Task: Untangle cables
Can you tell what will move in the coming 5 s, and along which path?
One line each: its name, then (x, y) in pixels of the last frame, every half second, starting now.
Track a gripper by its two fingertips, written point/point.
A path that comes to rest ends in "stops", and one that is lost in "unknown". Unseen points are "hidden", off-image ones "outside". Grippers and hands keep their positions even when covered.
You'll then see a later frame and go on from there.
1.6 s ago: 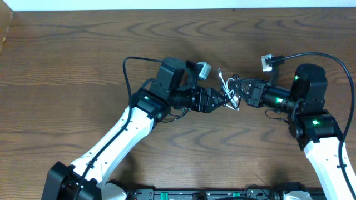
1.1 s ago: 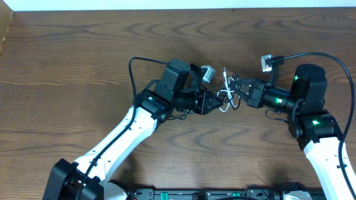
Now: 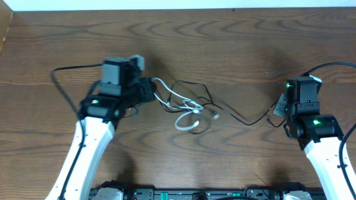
white cable: (181, 106) (188, 104) (195, 101) (197, 102) (198, 94) (201, 95) (206, 103) (212, 100) (218, 81) (217, 71) (220, 74)
thick black cable: (242, 114) (240, 118) (239, 121) (239, 125) (238, 124) (238, 123) (238, 123) (237, 123) (236, 122) stops
thin black cable: (188, 101) (187, 105) (187, 109) (189, 114) (191, 112) (195, 113) (200, 117) (206, 115) (211, 104) (210, 101) (209, 100)
robot's left gripper: (152, 83)/(153, 83) (142, 76)/(143, 76) (199, 75)/(200, 75) (215, 82)/(216, 83) (210, 65)/(211, 66) (213, 48)/(213, 48) (213, 57)/(214, 57) (190, 81)/(205, 83) (185, 99)/(201, 99) (195, 92)/(211, 94) (198, 94)/(200, 95)
robot's right gripper: (293, 102)/(293, 102) (306, 98)/(309, 100) (236, 87)/(249, 86) (206, 107)/(221, 95) (206, 112)/(218, 96) (196, 94)/(205, 74) (201, 89)/(201, 89) (215, 85)/(215, 85) (217, 66)/(217, 66) (212, 57)/(212, 57) (212, 55)/(212, 55)

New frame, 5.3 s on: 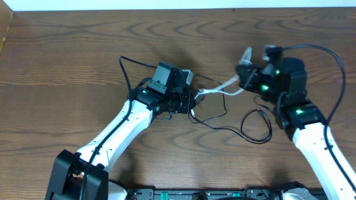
white cable: (225, 84) (245, 96) (245, 97) (257, 107) (294, 117) (324, 107) (341, 85) (344, 104) hidden hidden hidden
thick black cable: (235, 121) (235, 121) (234, 121) (232, 120) (231, 119) (231, 119) (231, 119) (231, 119) (231, 119) (231, 119) (223, 98)
thin black cable: (208, 100) (208, 99) (196, 96) (173, 89) (151, 101) (137, 112) (130, 114) (127, 115) (127, 115) (127, 115) (157, 100)
robot's left gripper: (195, 103)/(195, 103) (194, 102)/(195, 102) (183, 85)/(185, 86) (169, 77)/(171, 77) (113, 66)/(115, 66) (142, 71)/(143, 70) (175, 87)/(177, 87) (173, 96)/(181, 96) (185, 106)/(193, 107) (194, 108)/(196, 108) (214, 68)/(215, 68)
robot's right gripper: (243, 69)/(243, 69) (280, 84)/(280, 84) (282, 88)/(282, 88) (291, 96)/(291, 96) (328, 109)/(328, 109) (311, 75)/(311, 75) outside outside (291, 74)/(316, 83) (266, 79)/(289, 82) (255, 86)/(275, 84)

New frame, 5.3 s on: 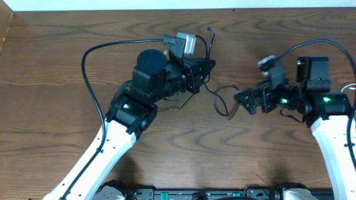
thick black cable: (219, 86) (209, 78) (214, 82) (220, 86) (230, 80) (241, 62) (249, 65) (274, 74) (312, 111) (329, 121) (330, 119)
thin black cable: (172, 92) (180, 89) (187, 96) (194, 105) (200, 106) (198, 98) (198, 100) (196, 104) (189, 108) stops
robot's left gripper: (214, 59)/(215, 60) (217, 51)/(218, 51) (218, 52)/(218, 52) (209, 60)/(217, 63) (191, 90)/(203, 90) (189, 99)/(204, 99) (173, 114)/(188, 113) (162, 120)/(177, 120) (150, 118)/(165, 119) (150, 118)/(165, 118) (154, 116)/(169, 115)
robot's right gripper: (233, 99)/(253, 87) (221, 110)/(232, 95) (217, 101)/(226, 92) (222, 96)/(222, 96) (258, 89)/(258, 89) (258, 55)/(258, 55) (277, 57)/(277, 57) (305, 64)/(305, 64) outside outside (306, 71)/(319, 76)

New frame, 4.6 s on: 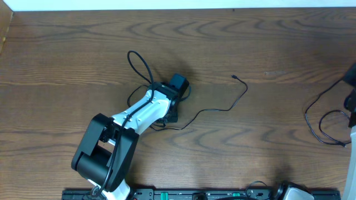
thin black cable: (188, 108) (188, 108) (188, 108) (189, 108) (193, 106) (198, 104) (199, 104) (199, 104) (196, 107) stops
robot's left gripper: (152, 117)/(167, 117) (154, 111)/(170, 110) (143, 101)/(159, 99) (140, 107)/(156, 104) (163, 106)/(164, 106) (195, 85)/(196, 85) (192, 91)/(205, 93) (189, 91)/(196, 92) (186, 81)/(186, 81) (176, 94)/(178, 94) (174, 95)/(176, 94)
robot's right gripper: outside (293, 76)/(305, 82) (263, 87)/(271, 91) (239, 93)/(245, 95) (223, 97)/(223, 97) (210, 99)/(210, 99) (209, 102)/(215, 101) (212, 116)/(219, 114) (211, 118)/(216, 115) (211, 125)/(222, 127) (207, 134)/(213, 136)

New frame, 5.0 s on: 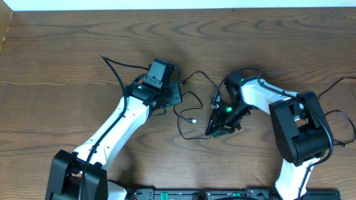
thin black cable: (197, 109) (195, 103) (244, 89) (319, 82) (341, 95) (337, 104) stops
robot's left gripper: (174, 95)/(176, 94) (174, 96)/(176, 95) (174, 96)/(176, 95) (173, 97)/(175, 97) (168, 98)/(181, 96) (164, 84)/(184, 83) (119, 121)/(140, 112) (113, 129)/(136, 121) (111, 127)/(141, 125) stops
robot's right gripper: (207, 134)/(213, 136) (200, 119)/(200, 119) (262, 68)/(262, 68) outside (338, 43)/outside (268, 50)/(294, 48) (262, 91)/(290, 91) (259, 119)/(286, 120) (267, 112)/(299, 109) (270, 120)/(304, 117) (269, 126)/(302, 124)

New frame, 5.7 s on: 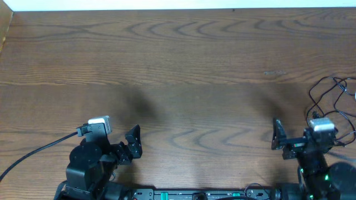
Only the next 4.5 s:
robot's left gripper: (109, 128)/(139, 126) (109, 128)/(139, 126) (109, 128)/(139, 126) (109, 128)/(138, 126) (109, 128)/(138, 126) (109, 128)/(138, 126) (104, 116)/(133, 113) (101, 103)/(132, 106) (106, 108)/(137, 112) (107, 110)/(137, 114)
robot's right gripper: (275, 117)/(311, 113) (271, 109)/(309, 102) (262, 110)/(296, 103) (258, 115)/(289, 108) stops

